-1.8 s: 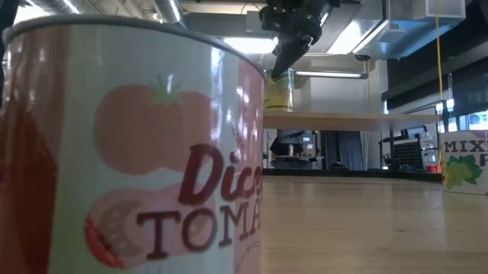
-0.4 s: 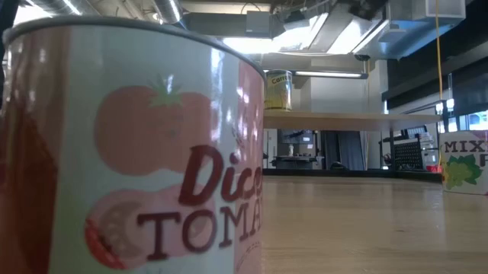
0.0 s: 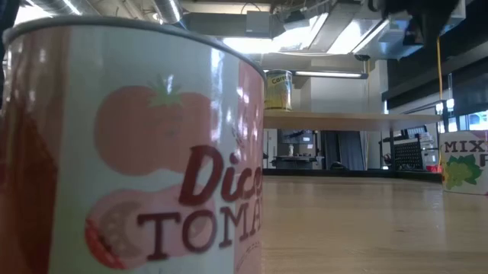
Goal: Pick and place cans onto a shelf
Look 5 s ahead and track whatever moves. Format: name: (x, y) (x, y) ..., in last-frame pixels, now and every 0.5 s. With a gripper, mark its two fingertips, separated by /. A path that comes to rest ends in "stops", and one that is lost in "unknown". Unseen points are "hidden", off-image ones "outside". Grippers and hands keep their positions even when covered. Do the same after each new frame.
mixed fruit can: (469, 162) (469, 162) (469, 162) (469, 162) (468, 162) (468, 162) (453, 141) (406, 97) (355, 84) (337, 93) (334, 93)
robot's right gripper: (433, 45)/(432, 49) (458, 89)/(455, 94) (460, 109)/(460, 110) (457, 110)/(458, 114) (459, 135)/(459, 137) (469, 142)/(470, 144) (460, 134)/(460, 135) (416, 70)/(416, 70) (348, 61)/(349, 61) (339, 89)/(339, 89) (336, 86)/(337, 88)

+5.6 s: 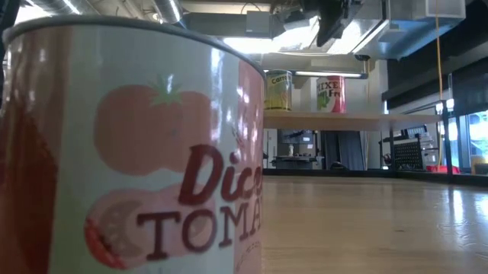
mixed fruit can: (331, 94) (328, 97) (325, 99) (323, 101) (323, 101) (320, 102) (311, 103) stops
robot's right gripper: (318, 44)/(319, 47) (334, 77)/(334, 77) (327, 93)/(327, 93) (320, 93)/(320, 93) (334, 84)/(334, 84) (332, 98)/(332, 98) (324, 101)/(324, 101) (334, 75)/(334, 75) (354, 46)/(354, 46) (371, 18)/(371, 18) (368, 12)/(368, 12)

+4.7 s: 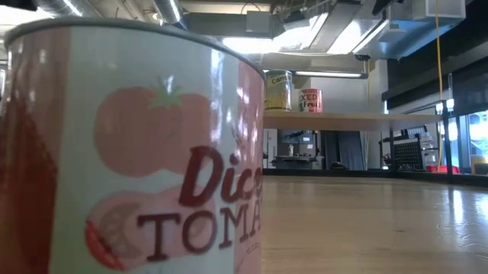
green spaghetti can: hidden hidden hidden hidden hidden hidden (213, 11) (232, 33) (263, 71) (294, 109) (290, 134)
robot's left gripper: outside outside outside outside outside outside outside (244, 34)/(244, 34) (271, 47)/(271, 47) (278, 81)/(278, 81) (277, 107)/(277, 107)
robot's right gripper: (373, 14)/(373, 14) (365, 11)/(365, 11) (365, 11)/(365, 11) (365, 11)/(365, 11) (365, 11)/(365, 11) (365, 11)/(365, 11) (365, 11)/(365, 11) (365, 11)/(365, 11) (363, 2)/(363, 2) outside outside

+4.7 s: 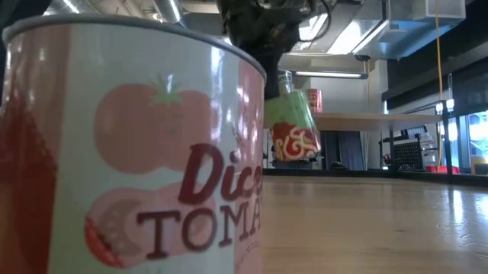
green spaghetti can: (292, 126) (289, 139) (280, 153) (279, 155) stops
robot's left gripper: (277, 97)/(278, 97) (276, 107)/(278, 105) (275, 108)/(279, 105) (271, 91)/(274, 87) (234, 16)/(236, 11) (180, 18)/(181, 14) (163, 8)/(164, 5) (154, 4)/(154, 1) stops
robot's right gripper: outside outside outside outside (359, 19)/(359, 19) (320, 27)/(317, 32) (295, 72)/(296, 78) (282, 103)/(284, 108) (279, 116)/(281, 121) (281, 126)/(283, 129) (282, 140)/(283, 143)

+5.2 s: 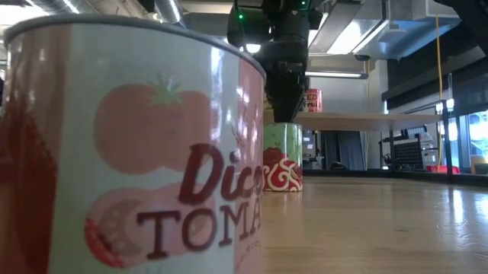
green spaghetti can: (280, 157) (286, 121) (292, 85) (304, 63) (324, 75) (321, 88) (318, 93) stops
robot's right gripper: (282, 143)/(282, 143) (290, 116)/(290, 116) (294, 73)/(294, 73) (306, 45)/(306, 45) (326, 59)/(326, 59) (323, 72)/(323, 72) (317, 80)/(317, 80) (315, 81)/(316, 81) (314, 71)/(314, 71) (311, 36)/(311, 36) (318, 81)/(318, 81)

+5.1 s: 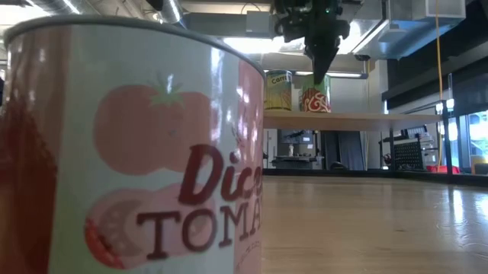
robot's left gripper: (162, 3)/outside (162, 3)/outside (161, 0)/outside outside outside outside outside outside outside (173, 55)/(169, 34) (165, 92)/(161, 79)
robot's right gripper: (317, 84)/(317, 84) (315, 87)/(315, 87) (315, 17)/(315, 17) outside outside outside outside outside stops

